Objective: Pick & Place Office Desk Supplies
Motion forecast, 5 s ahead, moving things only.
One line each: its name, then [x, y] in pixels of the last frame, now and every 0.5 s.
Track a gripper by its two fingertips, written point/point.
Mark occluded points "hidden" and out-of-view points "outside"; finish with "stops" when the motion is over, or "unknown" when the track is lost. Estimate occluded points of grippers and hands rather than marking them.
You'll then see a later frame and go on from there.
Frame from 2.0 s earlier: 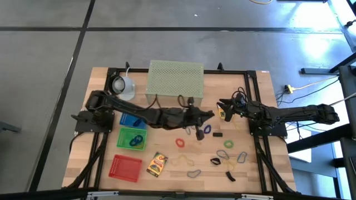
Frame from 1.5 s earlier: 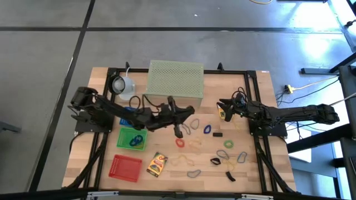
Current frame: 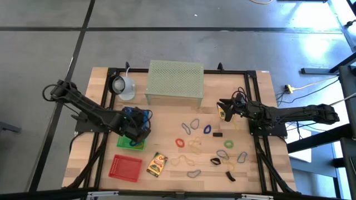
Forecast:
red hair tie: [180, 143] [180, 143] [180, 143] [180, 143] [180, 143] [180, 143] [184, 139] [189, 134] [193, 127] [194, 123] [178, 128]
robot's left gripper: [144, 120]/[144, 121] [139, 120]/[141, 122] [148, 118]/[150, 120] [175, 133]/[177, 139] [184, 140]/[183, 146] [182, 137]/[181, 143] [180, 137]/[180, 141] [184, 135]/[185, 136] [193, 121]/[193, 122] [194, 119]/[194, 119] [179, 122]/[179, 123]

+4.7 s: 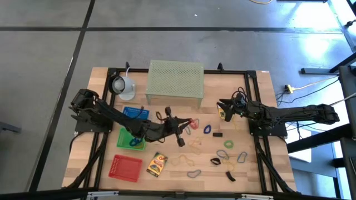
red hair tie: [193, 124] [167, 131] [144, 139] hidden hidden hidden hidden [128, 137] stops
robot's left gripper: [192, 120]/[192, 121] [165, 129]/[165, 129] [140, 135]/[140, 135] [137, 134]/[137, 135] [131, 136]/[132, 137] [128, 137]/[129, 138] [135, 138]/[137, 141] [157, 125]/[160, 130] [182, 123]/[183, 130] [183, 123]/[184, 130] [183, 127]/[184, 131]

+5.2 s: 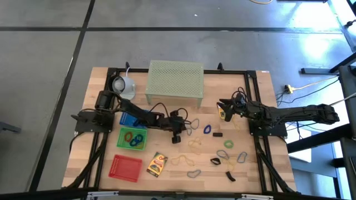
narrow gray elastic band: [188, 130] [192, 125] [194, 121] [178, 120] [156, 118] [138, 118] [138, 118] [138, 118] [138, 118] [138, 118] hidden
robot's left gripper: [184, 130]/[184, 130] [190, 125]/[190, 125] [192, 121]/[192, 121] [176, 120]/[176, 120] [144, 113]/[145, 113] [132, 119]/[132, 119] [131, 119]/[132, 120] [135, 120]/[138, 123] [135, 119]/[138, 121] [126, 113]/[130, 116] [152, 116]/[154, 119]

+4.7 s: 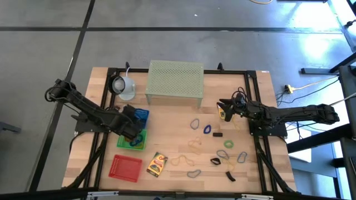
robot's left gripper: [134, 114]/[137, 116] [160, 118]/[162, 121] [167, 121]/[170, 127] [180, 139]/[180, 145] [169, 164]/[167, 171] [159, 175]/[158, 182] [151, 172]/[150, 179] [151, 174]/[149, 181] [156, 171]/[154, 177] [155, 168]/[152, 174] [156, 167]/[156, 167]
robot's right gripper: [217, 103]/[219, 100] [219, 100]/[221, 97] [220, 96]/[222, 94] [219, 96]/[221, 94] [220, 96]/[222, 93] [219, 96]/[222, 94] [219, 98]/[220, 96] [217, 101]/[219, 98] stops

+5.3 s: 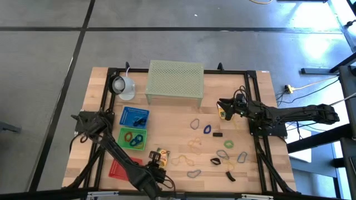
yellow crayon box: [161, 159] [176, 154] [179, 152] [161, 157] hidden hidden hidden hidden hidden hidden hidden
robot's left gripper: [158, 167]/[158, 167] [174, 156]/[174, 156] [177, 148]/[177, 148] [161, 159]/[161, 159] [133, 173]/[133, 173] [125, 174]/[125, 174] [121, 166]/[121, 166] [125, 161]/[125, 163] [126, 163]/[128, 168] [138, 153]/[140, 158] [158, 142]/[160, 147]

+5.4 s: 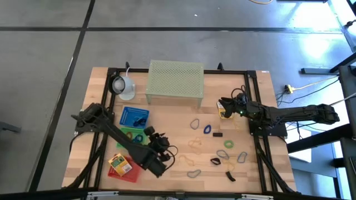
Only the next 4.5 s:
gray elastic band loop: [195, 124] [195, 124] [195, 124] [195, 123] [195, 122] [193, 123] [189, 127] [177, 128] [160, 127] hidden
robot's left gripper: [165, 133]/[168, 137] [178, 132]/[180, 136] [193, 127]/[194, 133] [194, 125]/[195, 131] [193, 126]/[195, 130] [197, 131]/[197, 131] [193, 132]/[193, 132] [182, 132]/[182, 132] [162, 129]/[162, 129] [135, 117]/[135, 117]

